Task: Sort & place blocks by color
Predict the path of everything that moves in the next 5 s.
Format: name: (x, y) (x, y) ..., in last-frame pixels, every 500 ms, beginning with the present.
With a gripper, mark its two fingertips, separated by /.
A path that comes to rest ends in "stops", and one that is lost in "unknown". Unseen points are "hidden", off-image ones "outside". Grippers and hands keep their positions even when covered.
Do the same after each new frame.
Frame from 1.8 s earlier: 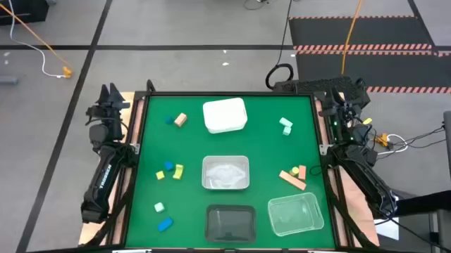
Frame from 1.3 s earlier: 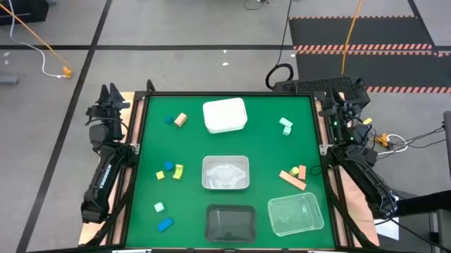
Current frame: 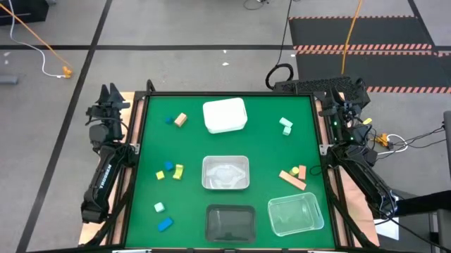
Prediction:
robot's right gripper: (325, 89)/(330, 88) (325, 89)/(330, 88) (325, 89)/(330, 88) (327, 89)/(329, 88) (329, 88)/(327, 89) (310, 98)/(310, 97) (311, 104)/(310, 99) (311, 104)/(309, 100) (315, 99)/(314, 94) (299, 91)/(302, 88) (288, 102)/(294, 99)

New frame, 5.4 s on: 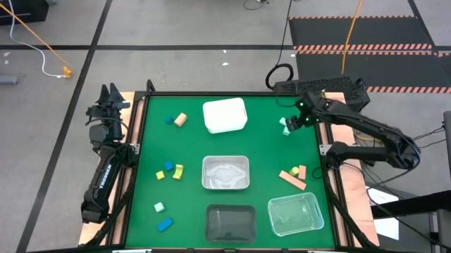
mint green cube: (287, 131) hidden hidden hidden hidden hidden (288, 197) hidden (289, 218) stops
robot's right gripper: (291, 123)/(299, 120) (283, 131)/(292, 126) (281, 134)/(289, 128) (279, 135)/(287, 130) (278, 139)/(282, 137) (276, 169)/(277, 166) (292, 213)/(290, 208) (295, 222)/(295, 218) (293, 221)/(297, 215) (285, 230)/(286, 224) (274, 223)/(275, 216)

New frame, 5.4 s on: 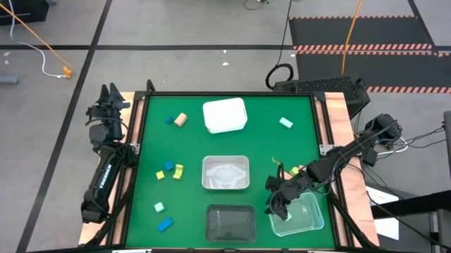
robot's left gripper: (105, 84)/(113, 83) (126, 86)/(126, 89) (140, 94)/(134, 97) (135, 97)/(126, 103) (135, 109)/(129, 117) (140, 106)/(135, 111) (157, 85)/(155, 88) (184, 111)/(180, 114) (180, 149)/(186, 154) (175, 162)/(184, 167) (174, 166)/(184, 171)
robot's right gripper: (264, 212)/(265, 204) (258, 200)/(260, 192) (257, 193)/(258, 185) (255, 192)/(258, 185) (250, 190)/(252, 182) (244, 177)/(247, 169) (243, 170)/(246, 163) (242, 163)/(245, 157) stops

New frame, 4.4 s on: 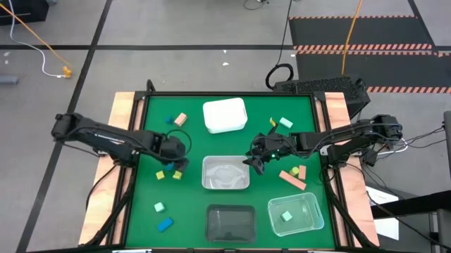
yellow arch block: (178, 171) (178, 171) (177, 171) (190, 161) (209, 132) (212, 131) (216, 130) (218, 129) (218, 129) (221, 128) (225, 131)
robot's left gripper: (173, 161)/(182, 166) (174, 166)/(184, 171) (178, 167)/(183, 169) (192, 154)/(196, 155) (209, 124)/(212, 125) (209, 115)/(212, 116) (216, 122)/(219, 123) (220, 123)/(223, 123) (220, 122)/(224, 122) (220, 120)/(224, 121) (220, 108)/(224, 110)
robot's right gripper: (242, 162)/(245, 155) (244, 163)/(246, 156) (246, 160)/(251, 155) (236, 153)/(238, 147) (233, 139)/(236, 133) (219, 127)/(225, 123) (214, 133)/(220, 128) (215, 129)/(219, 126) (217, 128)/(217, 128) (222, 124)/(223, 123) (223, 128)/(224, 127)

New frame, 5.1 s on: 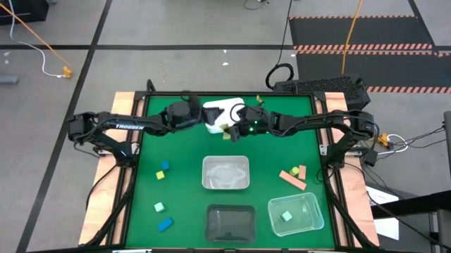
yellow arch block: (226, 131) (233, 113) (233, 109) (229, 114) (228, 115) (228, 115) (228, 115) (228, 115) hidden (228, 115) (228, 115)
peach rectangular block: hidden hidden hidden (180, 119) (180, 119) (180, 119) hidden hidden (205, 122) (212, 139) (217, 142)
robot's left gripper: (220, 109)/(225, 110) (218, 107)/(225, 110) (204, 113)/(214, 116) (192, 112)/(204, 116) (180, 115)/(193, 119) (179, 115)/(191, 120) (182, 122)/(187, 124) (185, 114)/(190, 115) (210, 122)/(213, 125) (211, 141)/(213, 147) (222, 139)/(224, 145)
robot's right gripper: (223, 129)/(224, 128) (232, 108)/(232, 108) (230, 107)/(235, 104) (228, 106)/(234, 102) (228, 107)/(234, 103) (228, 106)/(234, 102) (229, 106)/(234, 103) (224, 111)/(228, 109) (214, 121)/(217, 119) (213, 143)/(217, 142) (213, 139)/(218, 140)

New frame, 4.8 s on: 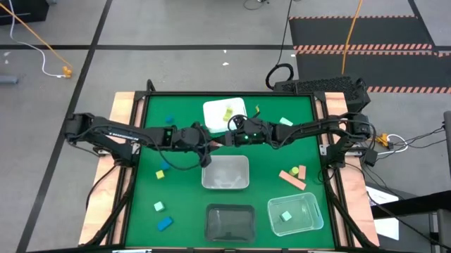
peach rectangular block: (216, 142) (220, 142) (225, 142) (229, 159) (232, 174) (233, 179) stops
robot's left gripper: (218, 141)/(220, 147) (222, 138)/(224, 144) (221, 135)/(226, 149) (206, 133)/(213, 145) (198, 134)/(206, 143) (192, 149)/(201, 156) (163, 162)/(175, 163) (157, 164)/(169, 163) (158, 166)/(170, 164) (164, 165)/(170, 165) (184, 157)/(189, 158)
robot's right gripper: (213, 140)/(218, 140) (216, 141)/(219, 141) (221, 140)/(223, 140) (224, 159)/(226, 158) (227, 168)/(231, 165) (225, 166)/(229, 160) (224, 167)/(228, 159) (224, 168)/(228, 159) (224, 168)/(228, 159) (224, 167)/(229, 159) (221, 165)/(226, 159)

